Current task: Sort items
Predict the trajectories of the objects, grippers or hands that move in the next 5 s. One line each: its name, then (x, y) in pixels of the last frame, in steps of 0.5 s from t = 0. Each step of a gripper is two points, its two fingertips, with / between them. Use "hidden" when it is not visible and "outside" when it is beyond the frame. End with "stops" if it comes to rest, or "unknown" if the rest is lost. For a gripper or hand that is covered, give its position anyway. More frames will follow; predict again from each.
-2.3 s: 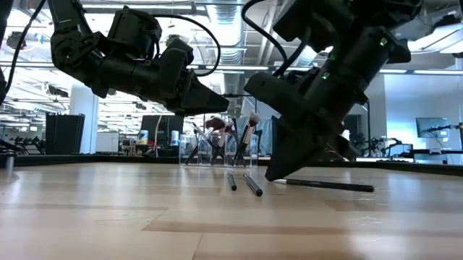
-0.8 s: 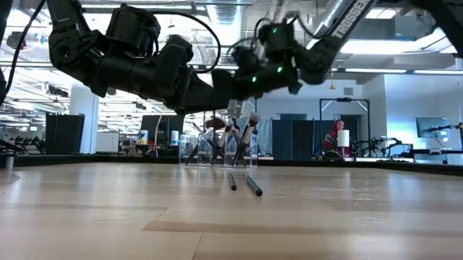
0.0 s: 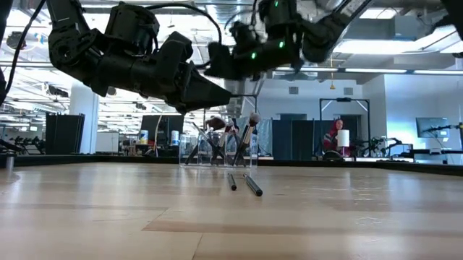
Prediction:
black makeup brush: (252, 185) (252, 185) (252, 185) (252, 185) (252, 185) (252, 185) (252, 185) (252, 185) (252, 185) (280, 183) (310, 181)
robot's left gripper: (229, 101)/(230, 96) (230, 100)/(231, 95) (230, 100)/(231, 95) (230, 99)/(231, 95) (230, 99)/(231, 95) (230, 99)/(231, 95) (230, 99)/(231, 95) (230, 88)/(231, 82) (211, 95)/(205, 80) (201, 131)/(201, 122) (201, 131)/(202, 123)
robot's right gripper: (203, 73)/(208, 74) (205, 28)/(209, 31) (206, 31)/(210, 34) (209, 44)/(214, 47) (209, 43)/(214, 47) (209, 44)/(214, 47) (214, 58)/(218, 61) (225, 77)/(233, 84) (238, 134)/(249, 137) (242, 178)/(254, 179) (251, 181)/(252, 181)

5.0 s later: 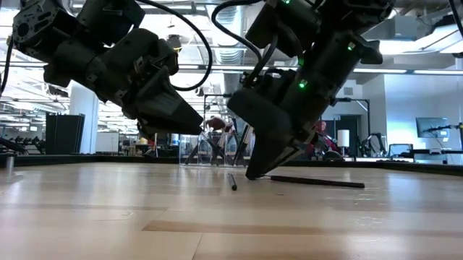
black makeup brush: (310, 181) (279, 105) (227, 78) (204, 100) (207, 131) (212, 142) (212, 142) hidden hidden hidden hidden
thin black makeup brush: (231, 181) (231, 181) (231, 181) (231, 181) (231, 181) (231, 181) (231, 181) (231, 181) (230, 181) (201, 176) (191, 176)
robot's left gripper: (201, 131)/(202, 123) (202, 136)/(206, 128) (202, 135)/(205, 128) (202, 135)/(205, 128) (202, 135)/(205, 128) (201, 135)/(205, 128) (227, 150)/(234, 142) (224, 159)/(234, 153) (223, 174)/(233, 170) (227, 183)/(231, 183) (222, 189)/(224, 190)
robot's right gripper: (251, 181)/(252, 181) (246, 68)/(247, 68) (203, 24)/(203, 25) (195, 80)/(195, 80) (186, 93)/(187, 93) (182, 80)/(186, 82) (235, 39)/(240, 41) (245, 12)/(248, 16) (244, 18)/(247, 21) (244, 19)/(247, 22) (250, 27)/(253, 30)

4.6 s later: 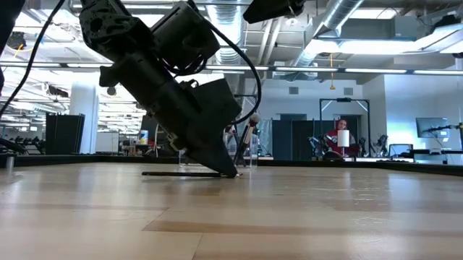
thin black makeup brush: (191, 174) (191, 176) (191, 176) (182, 167) (163, 131) (150, 73) (141, 37) (141, 40) (146, 54) (174, 88) (200, 124)
robot's left gripper: (227, 184)/(228, 184) (221, 190)/(224, 191) (194, 195)/(197, 196) (193, 192)/(193, 192) (167, 125)/(167, 125) (157, 32)/(157, 31) (156, 28)/(156, 27) (156, 27)/(156, 26) (159, 37)/(158, 34) (161, 88)/(164, 85) (162, 108)/(165, 105)
robot's right gripper: (245, 19)/(248, 22) (250, 27)/(253, 30) (250, 27)/(253, 30) (242, 42)/(244, 44) (217, 55)/(221, 57) (202, 10)/(202, 16) (171, 8)/(172, 15) (160, 14)/(161, 19) (160, 16)/(161, 17) (195, 56)/(195, 56) (198, 106)/(199, 107)

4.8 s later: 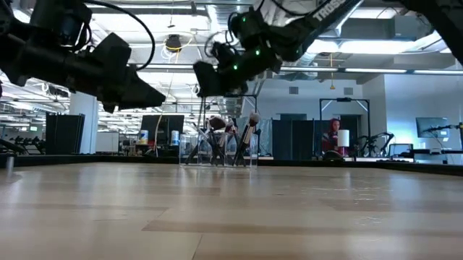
thin black makeup brush: (200, 116) (199, 137) (198, 143) stops
robot's left gripper: (162, 103)/(165, 99) (162, 108)/(165, 104) (160, 68)/(161, 66) (124, 24)/(124, 24) (115, 50)/(115, 50) (117, 59)/(117, 59) (118, 66)/(118, 66) stops
robot's right gripper: (197, 93)/(197, 93) (196, 108)/(199, 109) (212, 64)/(217, 65) (277, 22)/(278, 24) (332, 23)/(332, 24) (347, 47)/(347, 47) (377, 26)/(377, 26) (375, 53)/(375, 53) stops

